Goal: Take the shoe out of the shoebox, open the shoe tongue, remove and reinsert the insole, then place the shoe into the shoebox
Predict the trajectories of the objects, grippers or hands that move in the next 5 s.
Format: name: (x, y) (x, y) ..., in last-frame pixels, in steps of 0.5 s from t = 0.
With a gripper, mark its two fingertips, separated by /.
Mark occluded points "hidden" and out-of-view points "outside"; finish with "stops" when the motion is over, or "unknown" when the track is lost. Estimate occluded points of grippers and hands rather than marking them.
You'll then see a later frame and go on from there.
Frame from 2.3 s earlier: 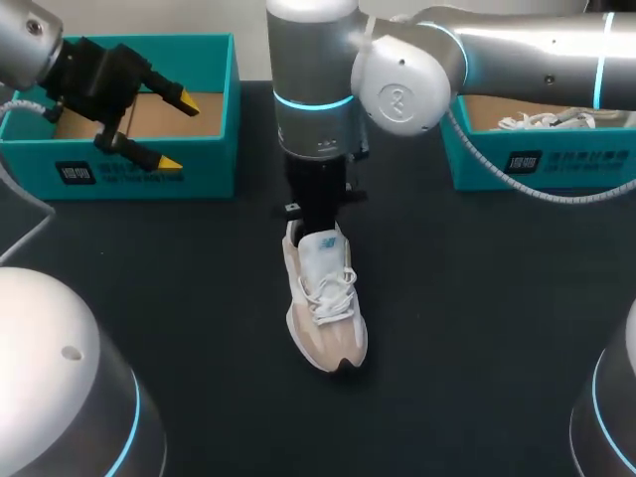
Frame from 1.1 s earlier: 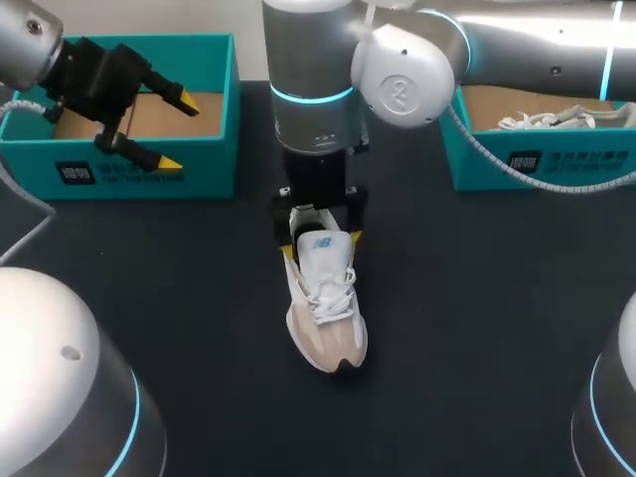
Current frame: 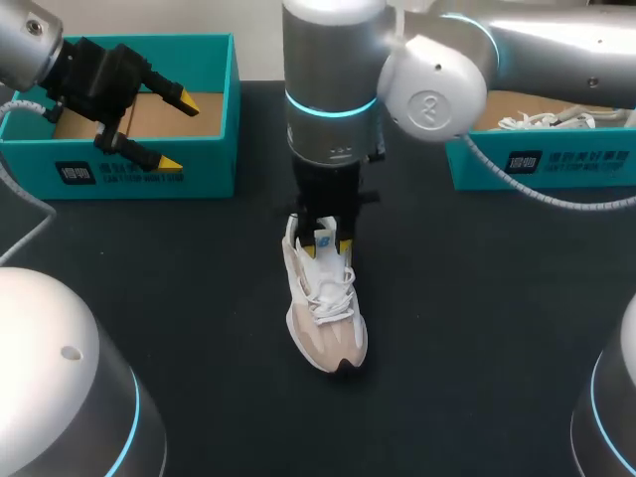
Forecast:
beige and white sneaker: (324, 288) (324, 288) (324, 288) (324, 288) (324, 288) (324, 288) (324, 288) (325, 284) (331, 248) (345, 203) (364, 174)
robot's right gripper: (314, 259)/(335, 256) (315, 260)/(337, 256) (312, 251)/(336, 244) (302, 242)/(337, 208) (298, 240)/(310, 196) (302, 238)/(304, 197) (315, 234)/(313, 205) (316, 223)/(316, 216) (321, 179)/(322, 172) (331, 123)/(331, 115) (327, 115)/(328, 106)

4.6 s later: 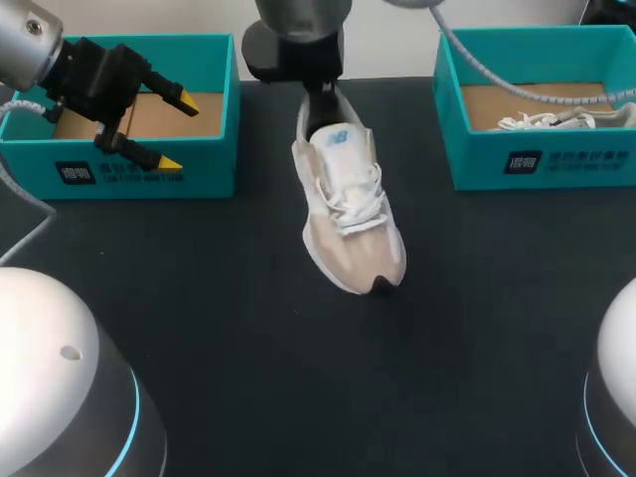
beige and white sneaker: (348, 194) (368, 169) (420, 129) (507, 77) (546, 55) (555, 52) (582, 56) (600, 54) (581, 44) (563, 34) (552, 22)
robot's right gripper: (329, 118)/(330, 109) (333, 111)/(333, 102) (406, 59)/(406, 52) (492, 24)/(492, 18) (527, 9)/(527, 3) (527, 9)/(527, 3) (569, 15)/(570, 9) (605, 16)/(607, 10) (616, 22)/(622, 18) (627, 23)/(634, 21) (629, 21)/outside

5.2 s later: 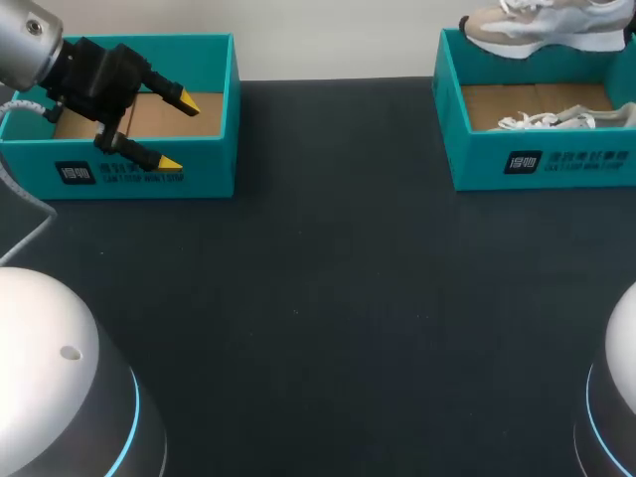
beige and white sneaker: (550, 18) (556, 32) (551, 49) (547, 62) (543, 74) (540, 84) (540, 89) stops
robot's left gripper: (195, 122)/(180, 171) (195, 122)/(180, 171) (196, 122)/(181, 171) (195, 122)/(180, 171) (195, 122)/(180, 171) (195, 122)/(180, 171) (196, 122)/(181, 171) (196, 122)/(181, 171) (195, 122)/(180, 171) (196, 122)/(181, 171) (189, 99)/(188, 146)
robot's right gripper: (630, 19)/outside outside (629, 50)/outside (619, 66)/(627, 65) (610, 81)/(618, 80) (608, 85)/(615, 84) (602, 95)/(617, 94) (588, 77)/(633, 75) (576, 60)/(626, 62) (560, 67)/(613, 69) (560, 70)/(614, 73)

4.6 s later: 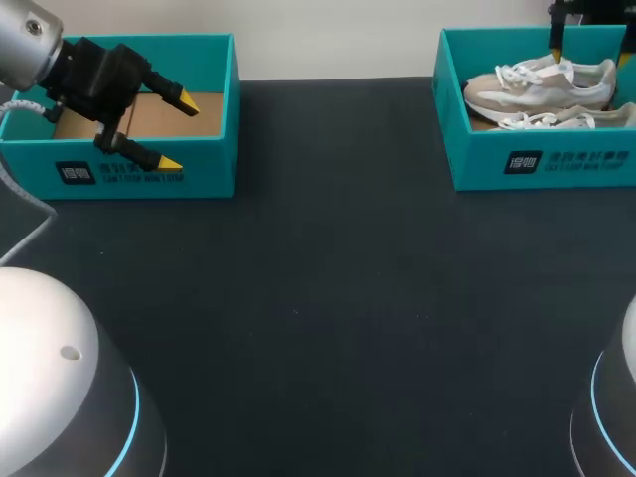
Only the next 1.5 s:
robot's left gripper: (195, 122)/(180, 171) (182, 94)/(186, 139) (154, 90)/(180, 123) (141, 101)/(186, 117)
robot's right gripper: (559, 68)/(612, 70) (560, 71)/(614, 73) (555, 92)/(609, 96) (561, 104)/(617, 107)

